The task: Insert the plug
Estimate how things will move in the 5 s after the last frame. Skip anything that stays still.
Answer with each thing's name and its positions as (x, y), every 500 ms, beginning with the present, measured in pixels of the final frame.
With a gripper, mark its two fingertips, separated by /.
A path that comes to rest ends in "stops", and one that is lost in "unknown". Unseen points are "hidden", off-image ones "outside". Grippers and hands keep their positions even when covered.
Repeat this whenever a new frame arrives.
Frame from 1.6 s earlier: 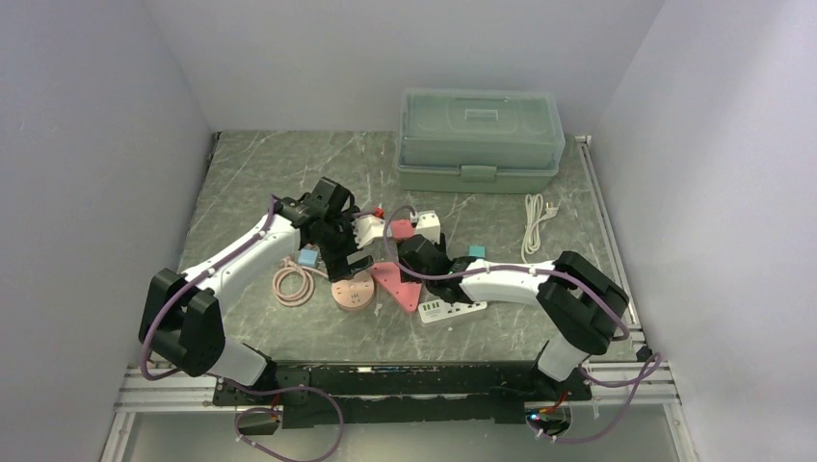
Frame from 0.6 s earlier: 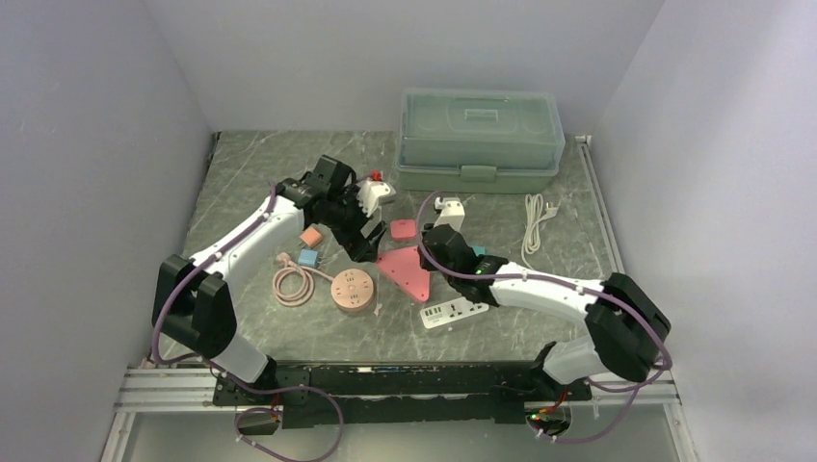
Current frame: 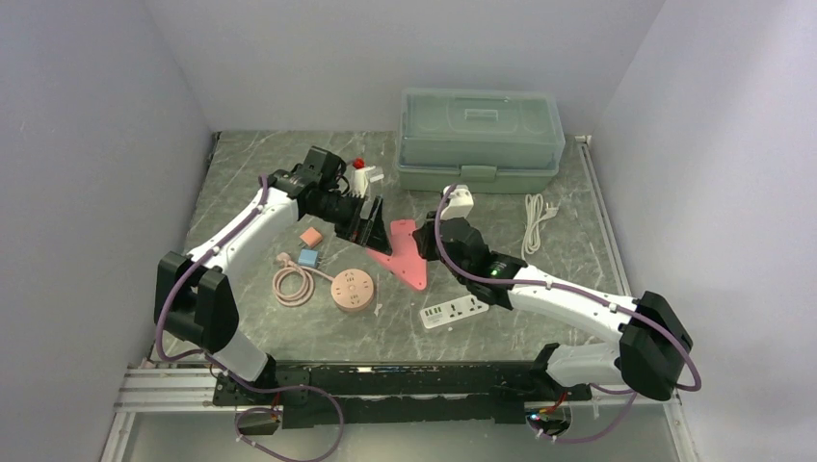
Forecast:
pink triangular power strip: (403, 259) (399, 260) (396, 261) (392, 262) (388, 263) (384, 264) (380, 265) (376, 266) (372, 267) stops
robot's left gripper: (373, 246)/(392, 252) (379, 240)/(384, 240) (337, 169)/(343, 179) (350, 187)/(351, 197) (356, 197)/(356, 203) (361, 207)/(361, 211) (346, 207)/(345, 244) (354, 212)/(360, 256) (361, 240)/(361, 272) (364, 254)/(363, 265) (355, 220)/(357, 230)
robot's right gripper: (416, 231)/(421, 231) (401, 220)/(419, 218) (387, 195)/(422, 198) (375, 186)/(404, 190) (399, 166)/(424, 174) (380, 187)/(388, 188) (391, 190)/(398, 188) (370, 242)/(375, 233) (366, 257)/(369, 246) (361, 267)/(364, 254) (385, 262)/(404, 220)

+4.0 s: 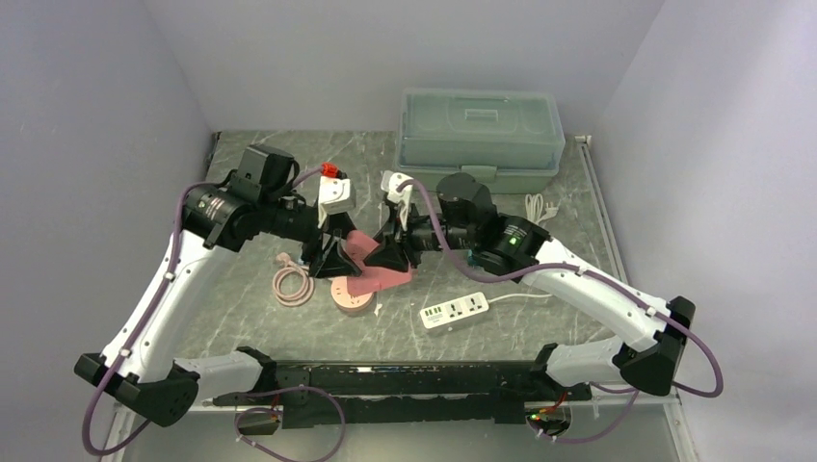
pink triangular power strip: (371, 267) (370, 268) (369, 270) (368, 272) (366, 274) (365, 276) (364, 277) (362, 279) (361, 281) stops
robot's left gripper: (362, 241)/(362, 272) (364, 254)/(363, 265) (354, 216)/(357, 226) (351, 159)/(353, 167) (348, 164)/(349, 172) (338, 172)/(346, 198) (329, 221)/(339, 253) (330, 245)/(337, 276) (337, 251)/(344, 277) (339, 263)/(344, 287) (346, 275)/(346, 281)
robot's right gripper: (365, 258)/(368, 247) (361, 267)/(364, 254) (386, 261)/(406, 220) (388, 229)/(406, 196) (375, 216)/(380, 188) (372, 209)/(373, 201) (372, 285)/(373, 283) (369, 311)/(370, 309) (364, 303)/(366, 299) (370, 281)/(370, 273) (365, 280)/(365, 271)

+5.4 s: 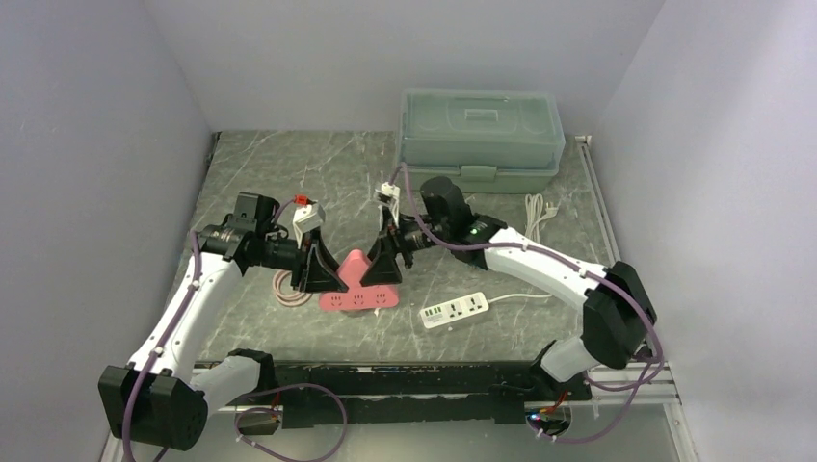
pink triangular power strip: (357, 286) (358, 290) (359, 294) (360, 299) (360, 303) (361, 307) (362, 311) (363, 315) (363, 313) (364, 303) (367, 284)
robot's left gripper: (347, 279)/(347, 287) (346, 267)/(347, 274) (341, 260)/(348, 273) (324, 254)/(338, 281) (319, 252)/(332, 282) (319, 252)/(333, 281) (324, 258)/(336, 287) (339, 268)/(345, 290) (345, 259)/(350, 279) (337, 258)/(343, 276) (323, 244)/(333, 263)
robot's right gripper: (361, 281)/(367, 259) (363, 275)/(366, 260) (370, 268)/(371, 263) (372, 279)/(374, 280) (367, 296)/(370, 299) (367, 306)/(370, 309) (365, 306)/(368, 309) (368, 307)/(370, 310) (370, 307)/(372, 310) (372, 296)/(374, 300) (376, 277)/(377, 283)

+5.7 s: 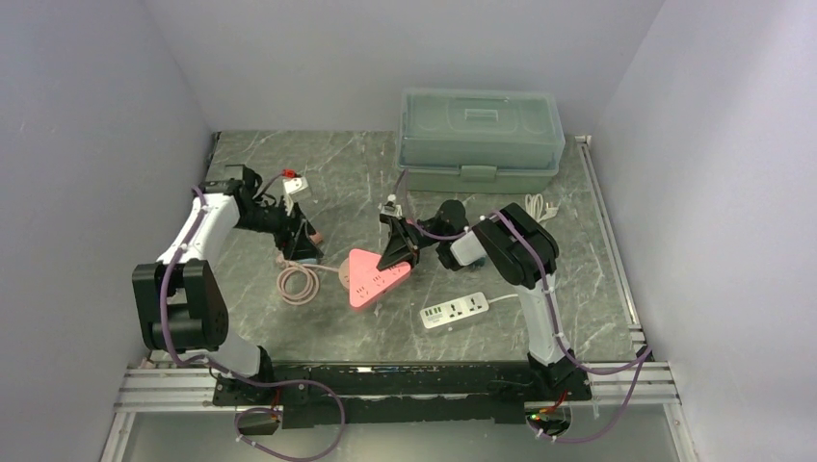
pink triangular power strip: (373, 277) (369, 263) (365, 249) (364, 242) (362, 235) (361, 228) (363, 222) (398, 224) (408, 246) stops
robot's left gripper: (316, 233)/(323, 254) (321, 221)/(322, 245) (331, 248)/(331, 265) (341, 260)/(345, 275) (347, 262)/(347, 266) (347, 245)/(348, 246) (355, 241)/(356, 240) (336, 253)/(349, 274) (327, 271)/(331, 293) (332, 276)/(333, 279) (331, 270)/(335, 284)
robot's right gripper: (378, 269)/(378, 275) (378, 267)/(377, 271) (370, 249)/(371, 247) (366, 256)/(367, 253) (358, 248)/(366, 238) (366, 244)/(380, 241) (361, 228)/(363, 228) (399, 229)/(403, 231) (411, 251)/(416, 254) stops

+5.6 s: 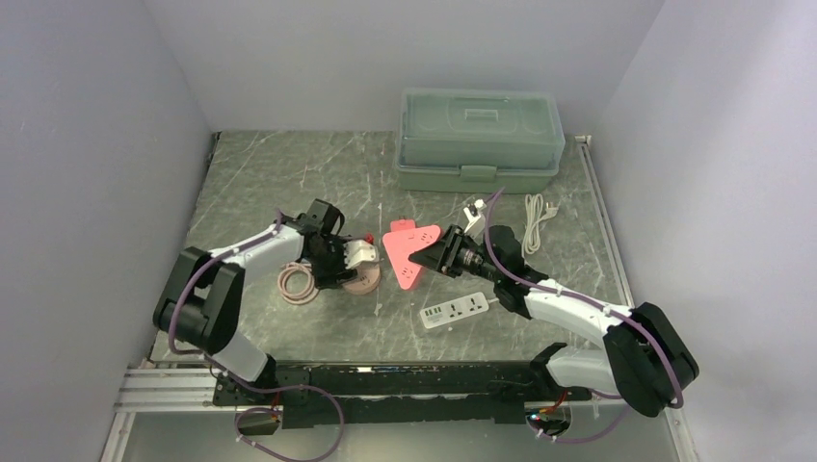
pink triangular power strip: (408, 251) (410, 253) (402, 253) (393, 251) stops
round pink corded socket: (360, 274) (360, 264) (358, 259) stops
robot's left gripper: (335, 268)/(337, 287) (335, 272)/(335, 272) (331, 264)/(340, 274) (322, 224)/(337, 245) (330, 228)/(343, 247) (333, 224)/(346, 242) (345, 225)/(357, 244) stops
robot's right gripper: (411, 256)/(416, 258) (413, 258)/(418, 260) (400, 256)/(404, 260) (391, 254)/(393, 258) stops

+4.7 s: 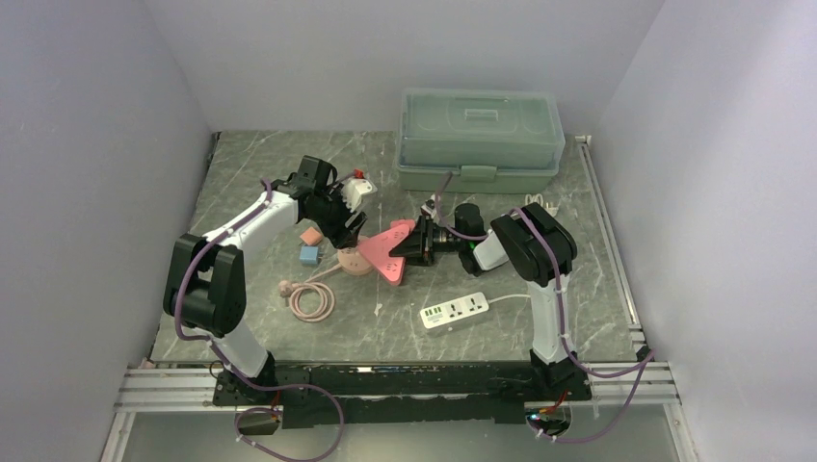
pink triangular power strip: (389, 250) (389, 250) (389, 250) (389, 250) (389, 250) (389, 250) (389, 249) (383, 247) (375, 251) (322, 261) (324, 257)
round pink corded socket: (356, 257) (356, 257) (356, 257) (356, 257) (356, 257) (356, 257) (356, 256) (351, 254) (339, 253) (301, 252) (297, 250)
light blue cube plug: (309, 257) (309, 257) (309, 257) (309, 257) (309, 257) (309, 257) (309, 257) (308, 257) (304, 257) (275, 265) (272, 263)
orange cube plug: (310, 237) (310, 237) (310, 237) (310, 237) (310, 237) (310, 237) (310, 237) (310, 237) hidden hidden (292, 227)
robot's left gripper: (345, 227)/(357, 245) (352, 227)/(363, 246) (361, 231)/(369, 246) (364, 229)/(370, 243) (363, 228)/(369, 241) (365, 228)/(369, 242) (365, 230)/(368, 243) (362, 226)/(367, 239) (373, 227)/(376, 239) (354, 259)/(359, 274) (318, 197)/(332, 218)
robot's right gripper: (390, 254)/(392, 259) (390, 255)/(392, 259) (390, 255)/(392, 260) (390, 254)/(392, 259) (391, 254)/(393, 260) (391, 255)/(393, 260) (390, 255)/(393, 260) (388, 252)/(391, 256) (386, 245)/(396, 254) (387, 237)/(401, 245) (383, 239)/(403, 247)

